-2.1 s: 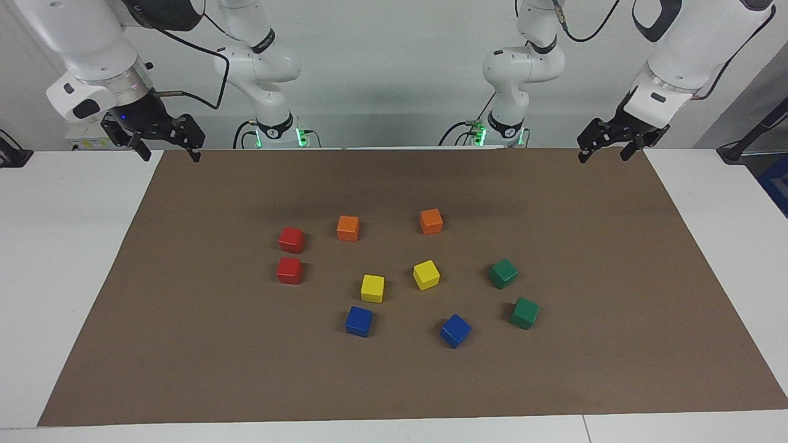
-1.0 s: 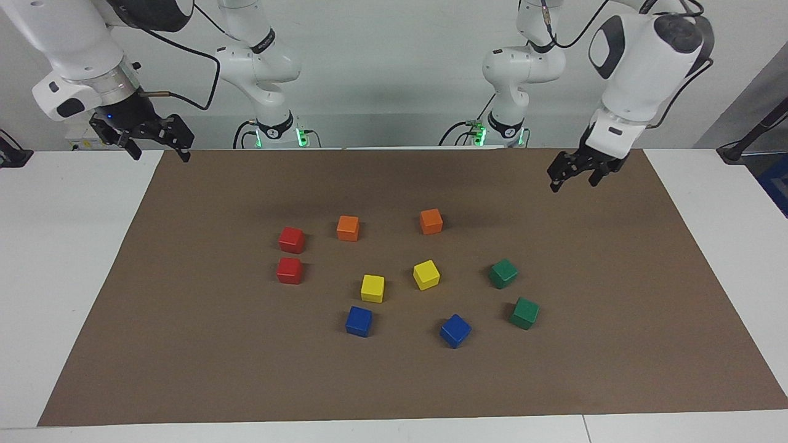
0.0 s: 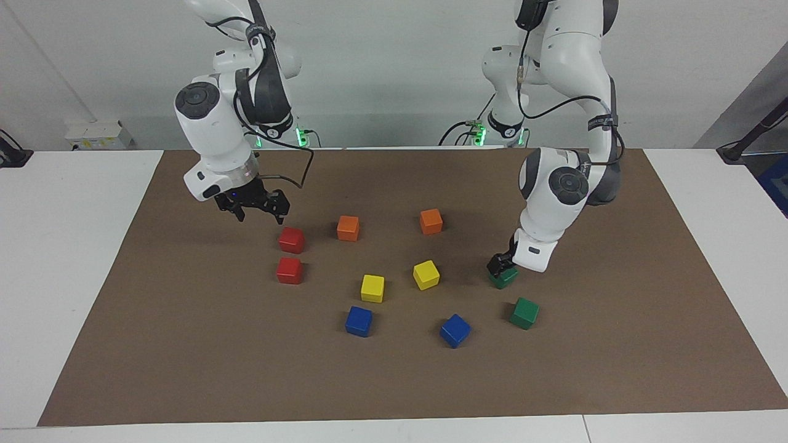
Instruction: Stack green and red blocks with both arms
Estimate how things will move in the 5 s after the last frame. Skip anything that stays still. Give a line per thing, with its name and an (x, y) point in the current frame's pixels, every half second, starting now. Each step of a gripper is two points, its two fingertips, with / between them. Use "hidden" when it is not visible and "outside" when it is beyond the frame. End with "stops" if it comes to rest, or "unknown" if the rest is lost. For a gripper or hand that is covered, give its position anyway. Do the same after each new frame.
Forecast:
red block: (292, 240) (292, 240) (292, 240) (292, 240) (289, 239) (260, 231) (207, 239) (205, 251) stops
green block: (504, 273) (504, 273) (504, 273) (504, 273) (504, 275) (519, 276) (598, 263) (619, 262) stops
robot's left gripper: (497, 276)/(526, 264) (499, 288)/(523, 272) (496, 287)/(519, 270) (495, 286)/(514, 271) (496, 284)/(508, 274) (505, 286)/(518, 276) (590, 269)/(607, 265) (607, 264)/(626, 266) (613, 269)/(631, 268) (610, 265)/(633, 265) (619, 252)/(657, 253)
robot's right gripper: (243, 219)/(279, 222) (264, 227)/(297, 231) (275, 229)/(306, 232) (277, 236)/(308, 239) (281, 239)/(301, 242) (249, 230)/(268, 231) (189, 237)/(209, 235) (196, 253)/(216, 251) (189, 253)/(221, 250) (201, 234)/(237, 232) (242, 253)/(278, 255)

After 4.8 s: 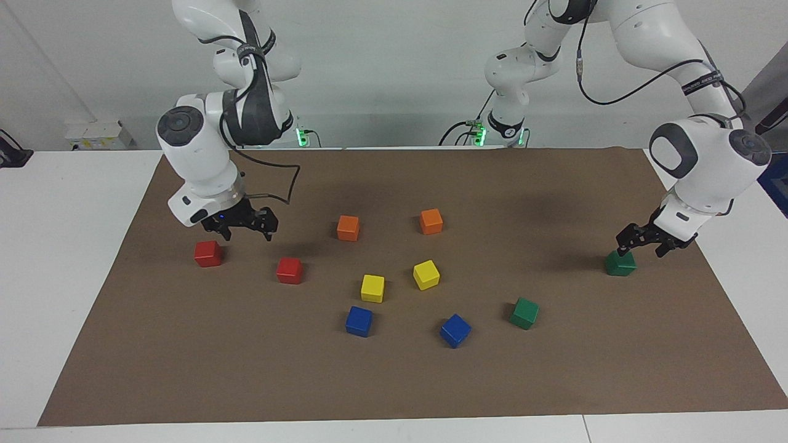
red block: (289, 271) (289, 271) (289, 271) (289, 271) (282, 264) (252, 242) (210, 223) (202, 229) (198, 237) (198, 242) (199, 244)
green block: (524, 313) (524, 313) (524, 313) (524, 313) (524, 314) (526, 313) (584, 284) (638, 256) (636, 255) stops
robot's left gripper: (623, 254)/(658, 254) (563, 268)/(602, 273) (518, 300)/(556, 310) (506, 308)/(542, 319) (508, 317)/(541, 327) (513, 317)/(533, 324) (561, 291)/(584, 295) (629, 262)/(650, 262) (623, 264)/(642, 263) stops
robot's right gripper: (228, 237)/(266, 238) (256, 258)/(291, 261) (261, 260)/(295, 264) (268, 264)/(301, 268) (277, 271)/(296, 273) (242, 241)/(262, 242) (195, 219)/(216, 217) (195, 231)/(215, 230) (190, 237)/(210, 236) (189, 245)/(209, 244) (190, 246)/(210, 245)

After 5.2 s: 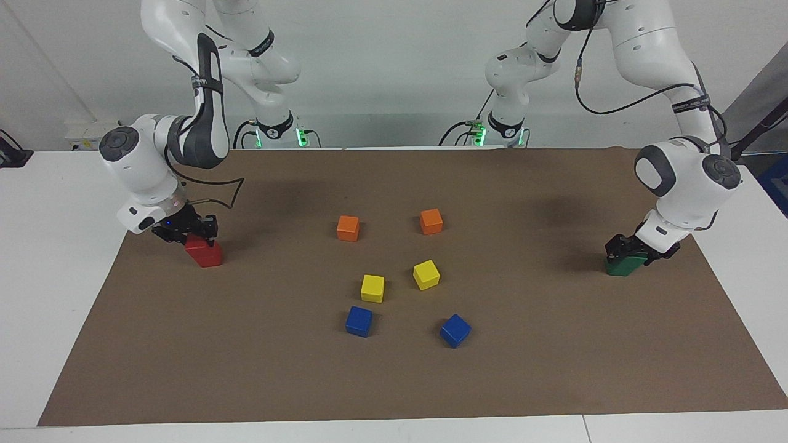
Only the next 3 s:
robot's left gripper: (613, 262)/(644, 263) (630, 254)/(666, 256) (659, 220)/(701, 220) (633, 187)/(673, 184) (618, 178)/(657, 176) (605, 177)/(645, 176) (602, 175)/(642, 174)
robot's right gripper: (190, 246)/(210, 244) (190, 247)/(210, 244) (190, 247)/(210, 244) (188, 246)/(212, 243) (186, 236)/(221, 233) (179, 189)/(220, 186) (163, 158)/(206, 155)

